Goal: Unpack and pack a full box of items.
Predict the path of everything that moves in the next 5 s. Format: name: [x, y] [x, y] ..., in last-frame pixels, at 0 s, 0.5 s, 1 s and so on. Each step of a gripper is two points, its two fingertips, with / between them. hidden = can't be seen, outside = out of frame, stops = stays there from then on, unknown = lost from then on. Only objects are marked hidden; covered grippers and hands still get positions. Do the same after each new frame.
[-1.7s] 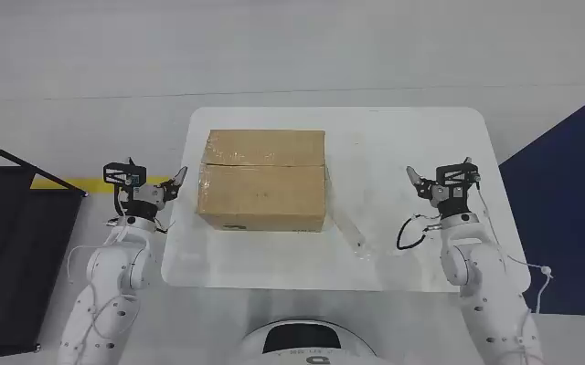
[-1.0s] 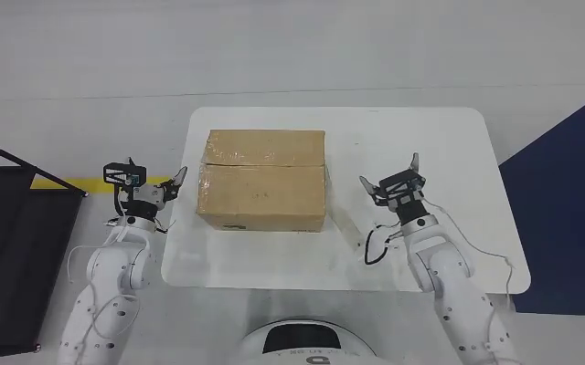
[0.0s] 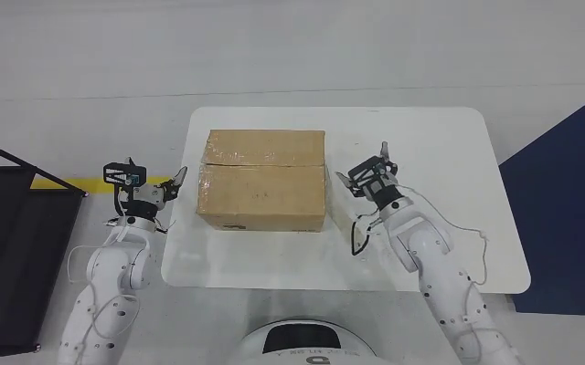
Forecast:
brown cardboard box: [262, 180] [262, 180] [262, 180] [262, 180] [262, 180] [261, 182] [261, 186] [261, 191] [261, 192] [261, 188] [261, 184]
robot's right gripper: [333, 176]/[381, 144] [313, 198]/[349, 154] [333, 198]/[365, 152] [324, 170]/[364, 134] [310, 186]/[338, 145] [311, 213]/[322, 161] [309, 239]/[318, 184] [326, 199]/[352, 150] [312, 171]/[346, 131] [308, 122]/[352, 84] [308, 119]/[347, 97]

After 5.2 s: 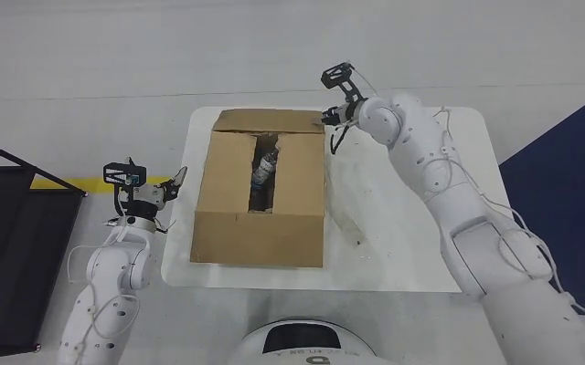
robot's left gripper: [127, 160]/[188, 169] [127, 160]/[188, 169] [126, 159]/[187, 168] [142, 126]/[211, 147] [188, 127]/[236, 158] [224, 144]/[261, 184] [240, 146]/[276, 189] [243, 138]/[285, 182] [283, 128]/[323, 181] [304, 136]/[335, 184] [220, 125]/[262, 165]
robot's right gripper: [308, 121]/[346, 100] [307, 156]/[333, 112] [314, 175]/[338, 129] [337, 191]/[367, 145] [326, 187]/[355, 144] [323, 181]/[353, 140] [323, 180]/[353, 141] [324, 178]/[354, 142] [381, 198]/[417, 151] [380, 210]/[417, 160] [363, 212]/[398, 158]

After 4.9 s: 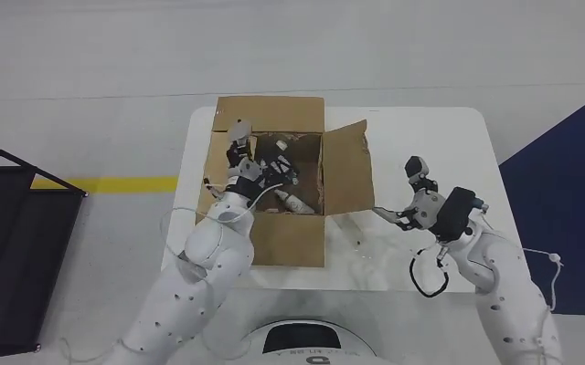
robot's left gripper: [238, 120]/[278, 159] [229, 143]/[263, 187] [209, 137]/[247, 178] [93, 148]/[165, 171] [123, 167]/[179, 185] [104, 170]/[161, 181] [105, 170]/[160, 180] [99, 169]/[150, 175] [103, 166]/[153, 173] stops
robot's right gripper: [370, 213]/[406, 159] [346, 213]/[381, 158] [346, 210]/[381, 156] [342, 210]/[377, 155] [318, 213]/[350, 157] [295, 234]/[321, 171] [286, 243]/[309, 176] [257, 219]/[278, 160] [250, 201]/[274, 153] [253, 192]/[279, 149] [227, 191]/[248, 143]

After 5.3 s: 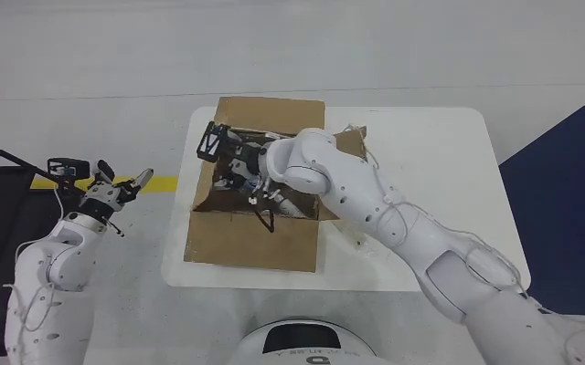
robot's left gripper: [103, 164]/[153, 171] [54, 159]/[94, 157] [60, 157]/[101, 156] [54, 158]/[91, 157] [64, 157]/[107, 157] stops
robot's right gripper: [210, 192]/[230, 138] [200, 200]/[221, 150] [169, 198]/[189, 144] [168, 196]/[189, 144] [188, 223]/[188, 163] [203, 231]/[203, 168] [203, 230]/[204, 168] [227, 226]/[243, 164] stops

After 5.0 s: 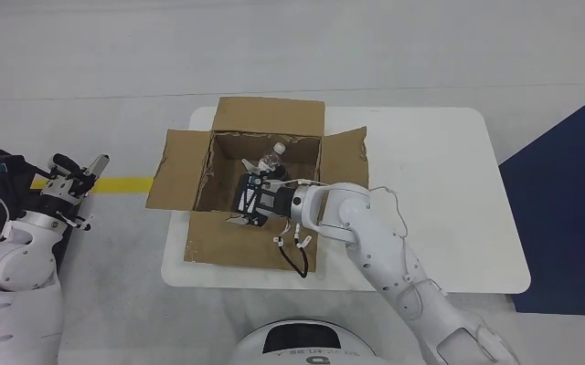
robot's right gripper: [227, 226]/[243, 165] [220, 215]/[250, 160] [254, 166]/[288, 151] [262, 162]/[297, 162] [272, 167]/[292, 169] [263, 171]/[284, 171] [270, 175]/[293, 177] [274, 176]/[292, 177] [282, 175]/[286, 175] [274, 174]/[275, 174] [255, 171]/[285, 159]

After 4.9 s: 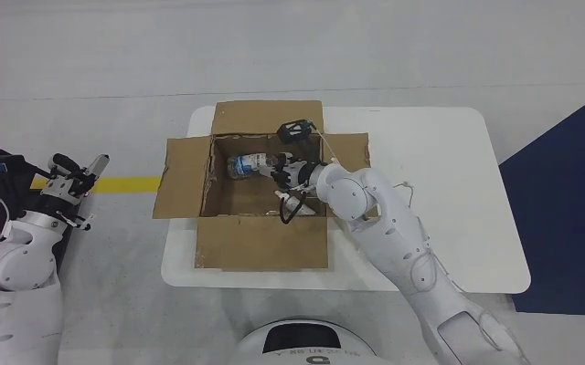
black cylindrical object: [282, 174] [282, 177] [282, 177] [282, 177] [282, 177] [282, 177] [281, 177] [284, 173] [391, 169] [454, 174] [443, 183]
robot's right gripper: [259, 169]/[280, 160] [251, 175]/[293, 157] [251, 175]/[293, 157] [252, 175]/[293, 159] [260, 176]/[303, 160] [260, 180]/[300, 166] [270, 174]/[289, 168] [265, 173]/[287, 161] [407, 154]/[434, 156] [459, 160]/[475, 175] [443, 167]/[457, 181]

